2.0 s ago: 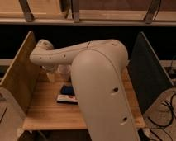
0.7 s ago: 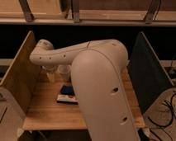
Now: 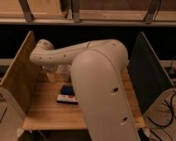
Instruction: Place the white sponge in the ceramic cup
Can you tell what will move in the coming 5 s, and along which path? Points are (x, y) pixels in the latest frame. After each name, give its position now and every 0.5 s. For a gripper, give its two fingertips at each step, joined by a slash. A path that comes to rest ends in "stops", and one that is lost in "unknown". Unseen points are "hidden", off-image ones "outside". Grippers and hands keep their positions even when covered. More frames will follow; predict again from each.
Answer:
robot's right gripper: (53, 81)/(57, 64) (54, 87)/(58, 70) (56, 91)/(62, 75) (57, 94)/(62, 78) (59, 94)/(65, 79) (62, 93)/(69, 80) (62, 93)/(69, 81) (61, 94)/(68, 82) (63, 94)/(69, 82) (63, 94)/(70, 83) (65, 93)/(72, 81)

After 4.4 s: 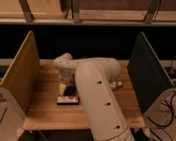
dark blue sponge: (70, 91) (70, 91) (71, 90) (71, 89) (71, 90) (69, 86) (64, 76) (62, 71) (62, 65) (63, 57) (63, 60)
robot's right gripper: (63, 94)/(70, 83) (64, 93)/(72, 82) (65, 93)/(72, 81) (65, 94)/(70, 85) (67, 91)/(67, 89) (65, 86)/(65, 85) (58, 76)/(58, 75) (55, 69)/(55, 68) (54, 63)/(55, 62) (54, 52)/(55, 51) (53, 58)/(53, 57)

